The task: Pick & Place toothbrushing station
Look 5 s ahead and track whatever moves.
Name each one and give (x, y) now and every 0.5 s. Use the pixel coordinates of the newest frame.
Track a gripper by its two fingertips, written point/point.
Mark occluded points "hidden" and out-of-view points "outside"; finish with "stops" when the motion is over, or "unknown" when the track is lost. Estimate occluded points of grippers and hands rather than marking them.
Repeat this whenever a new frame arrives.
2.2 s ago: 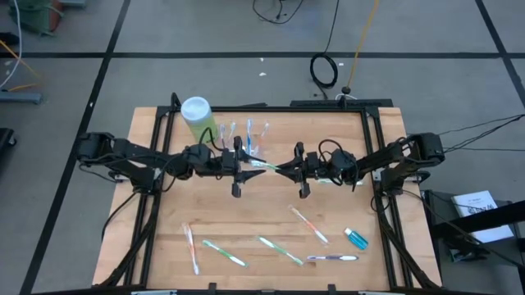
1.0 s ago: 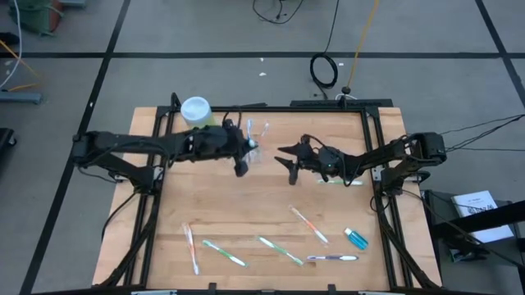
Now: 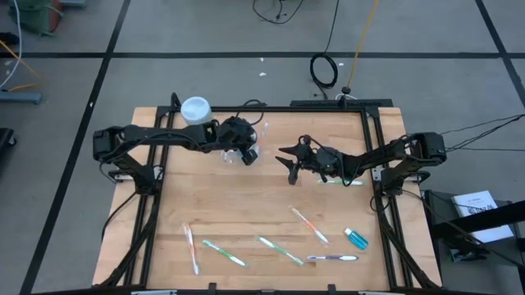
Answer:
green and white toothbrush: (225, 253) (225, 253) (225, 253) (225, 253) (225, 253) (225, 253) (225, 253) (224, 255) (226, 244) (229, 234) hidden
robot's left gripper: (254, 140)/(255, 141) (252, 142)/(253, 144) (249, 135)/(253, 144) (234, 143)/(237, 154) (221, 185)/(220, 197) (219, 217)/(217, 228) (216, 232)/(212, 243) (218, 240)/(213, 250) (217, 240)/(214, 244) (223, 218)/(222, 219) (221, 165)/(220, 165)
robot's right gripper: (276, 155)/(279, 148) (276, 155)/(279, 149) (276, 157)/(279, 150) (275, 165)/(276, 159) stops

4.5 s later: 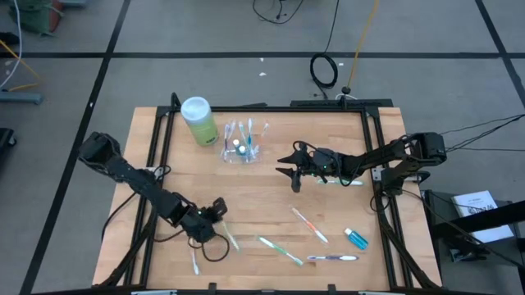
green and white toothbrush: (229, 234) hidden hidden hidden hidden hidden hidden hidden hidden (221, 141) (221, 141)
robot's left gripper: (223, 218)/(222, 219) (221, 165)/(220, 165) (205, 128)/(204, 129) (206, 128)/(205, 128) (213, 137)/(210, 139) (219, 136)/(216, 139) (222, 135)/(216, 144) (224, 137)/(221, 149) (212, 153)/(214, 165) (193, 185)/(198, 196) (187, 222)/(193, 231)
robot's right gripper: (275, 167)/(277, 160) (275, 167)/(277, 160) (275, 167)/(277, 160) (275, 167)/(277, 160) (275, 167)/(277, 160) (275, 167)/(277, 160) (275, 167)/(277, 160) (276, 168)/(278, 161) (288, 166)/(290, 159) (302, 166)/(305, 160) (311, 165)/(316, 161)

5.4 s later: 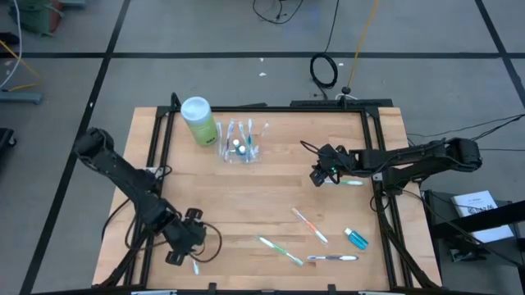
blue and white toothbrush: hidden hidden (337, 166) (335, 163) (332, 161) (326, 159) (316, 158) (305, 167) (288, 169) (262, 163) (260, 162)
robot's left gripper: (200, 239)/(195, 251) (197, 241)/(192, 253) (211, 227)/(208, 239) (217, 217)/(216, 229) (217, 217)/(216, 229) (217, 217)/(216, 229) (219, 215)/(217, 227) (246, 184)/(250, 195) (260, 171)/(264, 181) (245, 152)/(250, 163) (239, 155)/(244, 165)
robot's right gripper: (311, 165)/(316, 160) (310, 168)/(314, 163) (331, 177)/(337, 175) (335, 166)/(342, 168) (332, 161)/(337, 165) (332, 161)/(333, 161) (315, 150)/(315, 150) (306, 165)/(306, 165) (292, 171)/(292, 171) (264, 162)/(264, 162) (261, 163)/(261, 163)

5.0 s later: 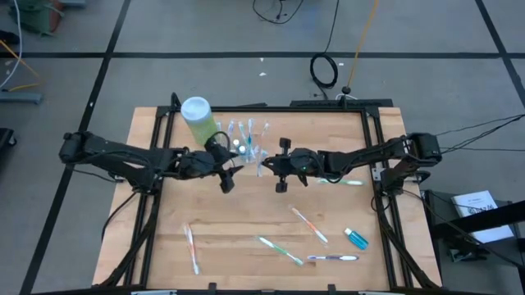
blue and white toothbrush: (260, 162) (259, 166) (258, 166) (257, 167) (256, 165) (252, 157) (230, 138) (220, 133) (220, 136) (221, 140) (223, 142)
robot's left gripper: (239, 155)/(244, 165) (251, 162)/(255, 173) (256, 158)/(260, 169) (259, 156)/(262, 165) (261, 160)/(261, 160) (256, 155)/(257, 156) (229, 131)/(229, 131) (221, 131)/(221, 132) (218, 137)/(221, 138) (220, 141)/(223, 143) (220, 138)/(228, 145)
robot's right gripper: (261, 163)/(261, 163) (260, 165)/(260, 165) (258, 165)/(258, 165) (258, 166)/(258, 166) (258, 165)/(258, 165) (259, 169)/(260, 165) (260, 171)/(261, 164) (260, 171)/(261, 164) (262, 172)/(263, 165) (272, 195)/(272, 188) (331, 220)/(332, 213)

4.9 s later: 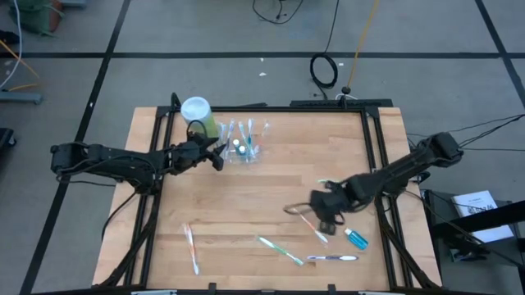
small blue mouthwash bottle: (356, 238) (356, 239) (357, 240) (356, 240) (356, 240) (356, 241) (356, 241) (352, 237) (303, 203) (259, 171) (246, 160)
robot's left gripper: (219, 139)/(226, 145) (218, 136)/(227, 144) (221, 136)/(229, 144) (221, 133)/(229, 142) (221, 133)/(229, 142) (221, 133)/(229, 142) (221, 133)/(229, 142) (221, 133)/(230, 142) (223, 128)/(231, 138) (217, 124)/(226, 135) (218, 129)/(226, 140)
robot's right gripper: (319, 217)/(320, 210) (346, 226)/(349, 221) (347, 228)/(350, 222) (336, 227)/(338, 221) (334, 235)/(338, 225) (345, 238)/(349, 228) (345, 240)/(348, 231) (343, 235)/(344, 231) (296, 211)/(296, 205) (258, 168)/(259, 163) (227, 146)/(228, 142)

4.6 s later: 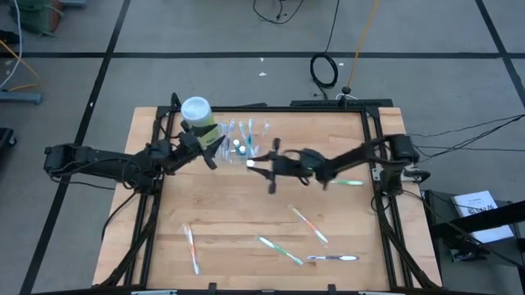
small blue mouthwash bottle: (251, 165) (245, 159) (240, 153) (236, 151) stops
robot's right gripper: (249, 166)/(250, 160) (226, 147)/(227, 142) (229, 145)/(231, 141) (231, 147)/(235, 140) (248, 159)/(251, 150) (300, 186)/(303, 178) (328, 189)/(330, 181) (325, 184)/(328, 176) (324, 191)/(327, 184) (312, 196)/(314, 188) (304, 202)/(305, 194)

